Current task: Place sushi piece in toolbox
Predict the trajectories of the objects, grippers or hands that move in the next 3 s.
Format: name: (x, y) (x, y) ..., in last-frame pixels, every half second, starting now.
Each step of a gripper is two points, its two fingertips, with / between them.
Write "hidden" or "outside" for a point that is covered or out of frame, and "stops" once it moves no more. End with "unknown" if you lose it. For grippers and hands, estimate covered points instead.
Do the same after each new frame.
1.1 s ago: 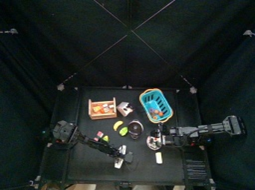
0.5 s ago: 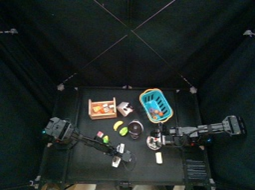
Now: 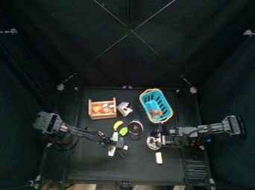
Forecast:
white sushi piece: (125, 147) (119, 132) (113, 118) (108, 110) (104, 110) stops
robot's left gripper: (125, 145)/(123, 151) (118, 131)/(117, 137) (113, 116)/(114, 122) (107, 110)/(109, 115) (103, 109)/(106, 114) stops

